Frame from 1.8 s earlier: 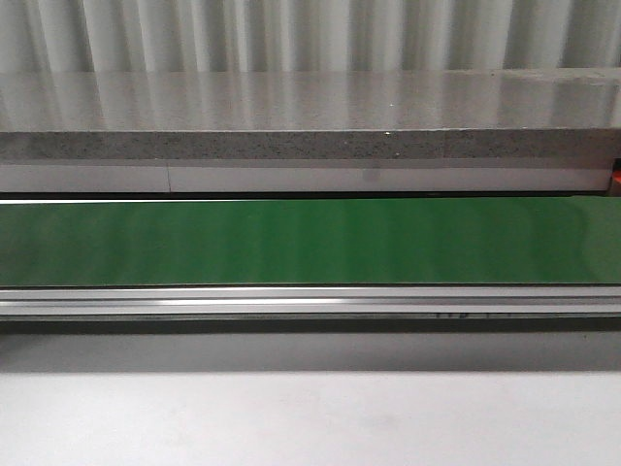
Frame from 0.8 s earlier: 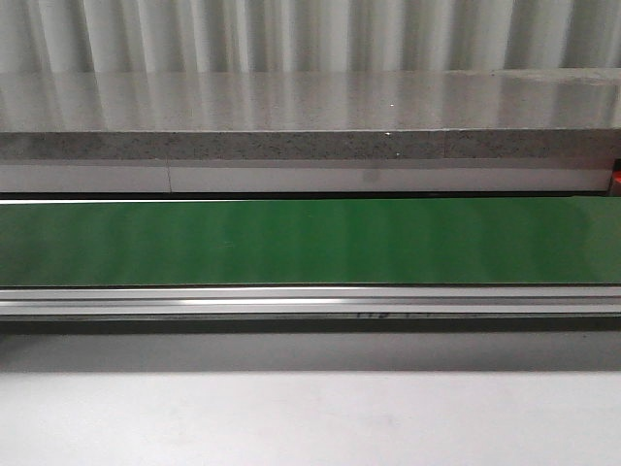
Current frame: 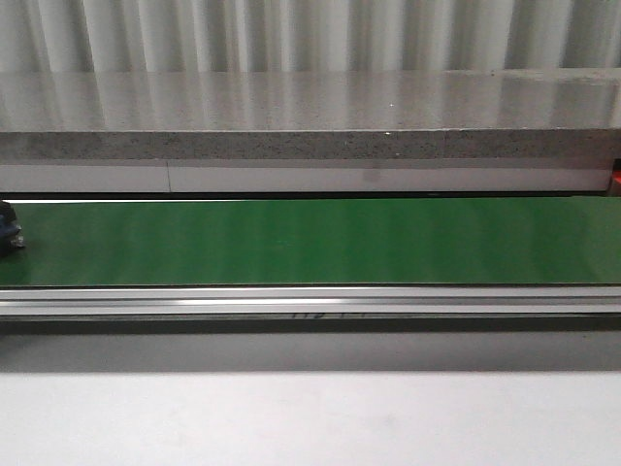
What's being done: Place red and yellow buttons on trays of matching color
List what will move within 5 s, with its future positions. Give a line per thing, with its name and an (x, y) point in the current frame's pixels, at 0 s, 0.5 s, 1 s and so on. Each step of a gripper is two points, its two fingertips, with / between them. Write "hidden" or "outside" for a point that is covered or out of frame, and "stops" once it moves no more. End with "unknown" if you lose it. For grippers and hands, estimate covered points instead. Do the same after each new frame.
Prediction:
red mushroom push button: (8, 221) (25, 206) (55, 205) (93, 204) (131, 204) (168, 204) (206, 203) (243, 203) (282, 203) (319, 203) (356, 202)
yellow mushroom push button: hidden hidden hidden hidden hidden hidden hidden hidden hidden (10, 219) (31, 208)

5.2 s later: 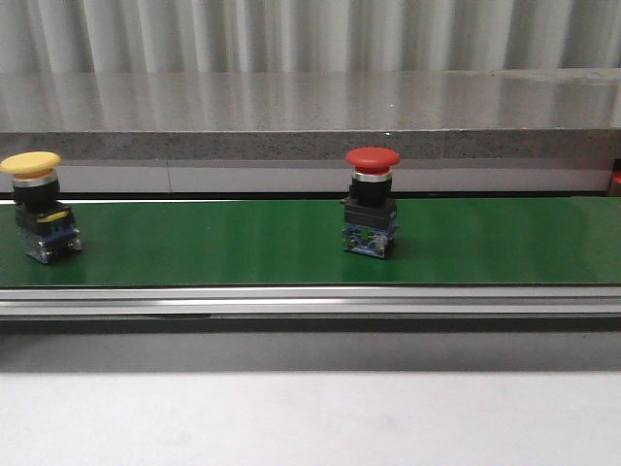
red mushroom push button: (371, 202) (408, 202) (446, 202) (483, 202) hidden hidden hidden hidden hidden hidden hidden
yellow mushroom push button: (42, 207) (79, 207) (115, 206) (152, 206) (190, 205) (229, 205) (268, 205) (308, 205) (346, 204) (380, 204) (416, 204)

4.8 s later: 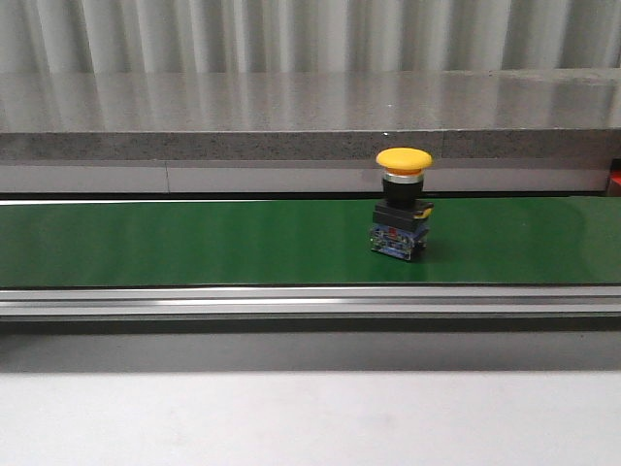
yellow mushroom push button: (402, 204) (439, 204) (477, 204) (518, 203) (553, 203) hidden hidden hidden hidden hidden hidden
black robot gripper: outside outside (602, 120)/(619, 102) (557, 162)/(593, 144) (522, 196)/(572, 178) outside outside outside outside outside outside

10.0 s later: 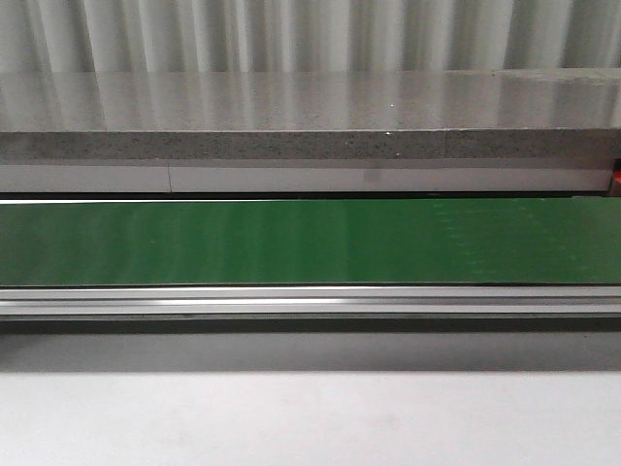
red mushroom push button: hidden hidden hidden hidden hidden (3, 237) (20, 220) (40, 206) (75, 205) (114, 205) (153, 205)

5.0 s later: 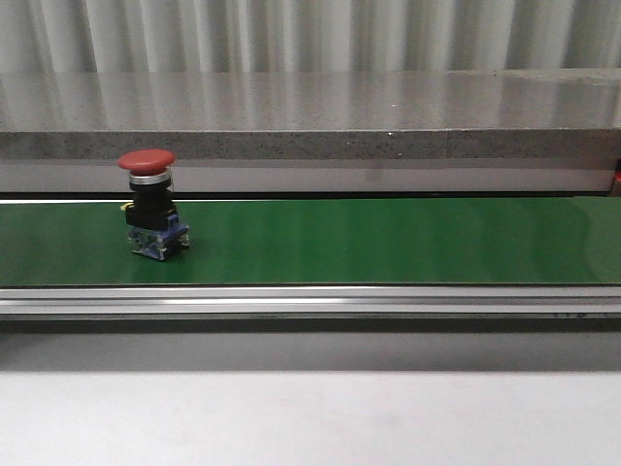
red mushroom push button: (153, 205) (192, 204) (232, 204) (269, 204) (306, 204) (343, 204) (380, 203) (419, 203) (458, 203) (497, 202) (536, 202)
yellow mushroom push button: hidden hidden hidden hidden hidden hidden (31, 204) (52, 204) (89, 204) (126, 203) (163, 202)

